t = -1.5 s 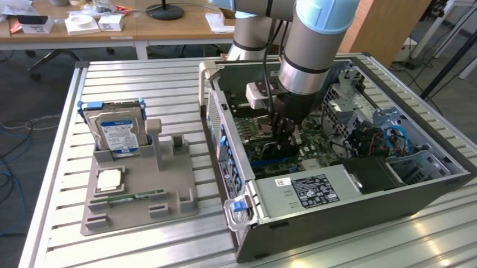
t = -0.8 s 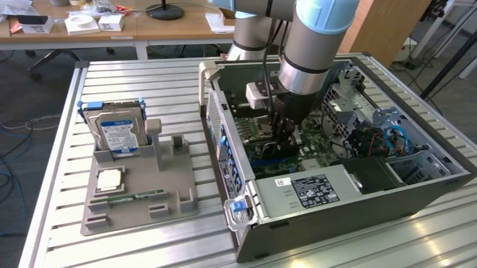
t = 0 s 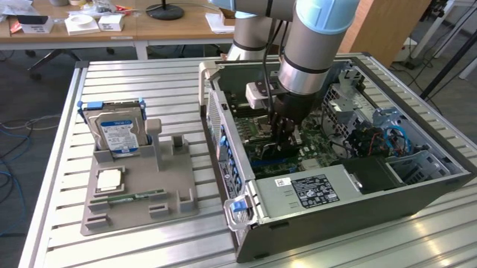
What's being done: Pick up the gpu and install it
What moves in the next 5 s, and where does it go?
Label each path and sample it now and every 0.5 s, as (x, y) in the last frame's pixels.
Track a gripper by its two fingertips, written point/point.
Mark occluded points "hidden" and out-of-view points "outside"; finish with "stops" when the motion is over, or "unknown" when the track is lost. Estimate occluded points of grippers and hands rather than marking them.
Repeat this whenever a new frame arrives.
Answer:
gripper: (272, 145)/(276, 153) (272, 145)/(276, 153) (273, 143)/(277, 151) (274, 141)/(278, 149) (275, 137)/(279, 145) (276, 132)/(280, 141) (278, 128)/(282, 136) (279, 124)/(283, 132) (280, 120)/(285, 128) (281, 117)/(286, 125) (281, 116)/(286, 124)

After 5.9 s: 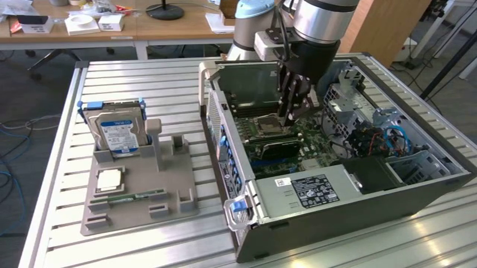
gripper: (281, 116)/(286, 124) (282, 118)/(285, 123) (284, 120)/(284, 120) (284, 120)/(284, 120) (283, 121)/(283, 121) (282, 124)/(282, 124) (281, 127)/(281, 127) (280, 130)/(280, 130) (279, 133)/(279, 133) (278, 135)/(278, 135) (277, 137)/(277, 137)

